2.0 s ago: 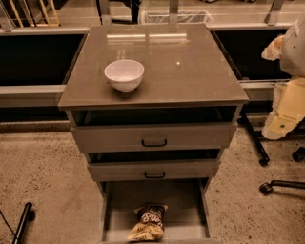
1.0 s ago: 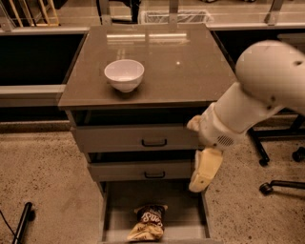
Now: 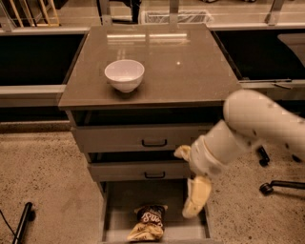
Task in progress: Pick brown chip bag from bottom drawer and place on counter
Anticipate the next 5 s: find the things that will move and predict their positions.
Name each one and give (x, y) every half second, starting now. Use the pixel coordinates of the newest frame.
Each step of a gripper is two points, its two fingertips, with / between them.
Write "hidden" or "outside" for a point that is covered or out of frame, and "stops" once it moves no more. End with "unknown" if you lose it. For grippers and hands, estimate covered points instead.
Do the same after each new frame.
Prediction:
robot gripper with yellow fingers: (175, 153)/(187, 215) (175, 160)/(180, 221) (176, 158)/(177, 220) (167, 157)/(166, 213) (162, 165)/(157, 214) (163, 171)/(159, 219) (161, 177)/(157, 223) (153, 189)/(153, 236) (148, 197)/(152, 242) (146, 202)/(152, 242) (147, 206)/(149, 240)

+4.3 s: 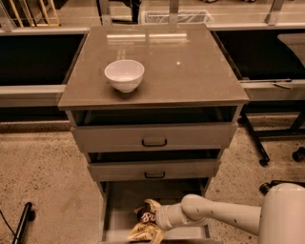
brown chip bag: (148, 223) (147, 223) (146, 223) (141, 222) (135, 222) (136, 220) (145, 213) (151, 208) (151, 207) (145, 198) (151, 178)
robot gripper with yellow fingers: (145, 201)/(152, 242) (147, 205)/(150, 241) (144, 212)/(146, 233) (139, 219)/(140, 225) (138, 217)/(138, 222) (142, 212)/(142, 216) (152, 205)/(153, 209) (159, 199)/(159, 203) (158, 198)/(158, 202) (153, 187)/(153, 191) (161, 162)/(161, 167)

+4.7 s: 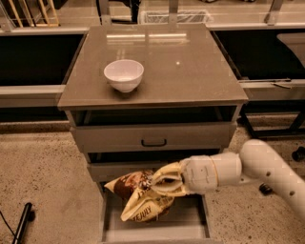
brown chip bag: (142, 195) (156, 169) (169, 143) (178, 124) (180, 120) (186, 104) (203, 66) (211, 42) (212, 25) (202, 20) (193, 20)
robot gripper with yellow fingers: (152, 183)/(152, 188) (165, 152)/(165, 157) (179, 121)/(178, 126) (189, 99)/(188, 104) (190, 93)/(190, 98) (196, 76)/(196, 81) (210, 36)/(210, 41) (217, 13)/(217, 18) (218, 0)/(218, 4) (206, 0)/(206, 2) (194, 0)/(195, 4)

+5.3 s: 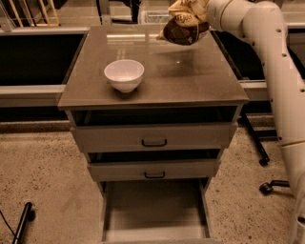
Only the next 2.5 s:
brown chip bag: (185, 24) (180, 29) (180, 36) (183, 43) (184, 46) (184, 47)
robot gripper with yellow fingers: (187, 3)/(187, 8) (182, 9)/(183, 13) (185, 7)/(187, 20) (192, 3)/(195, 28) (202, 0)/(203, 26) (210, 0)/(209, 21)

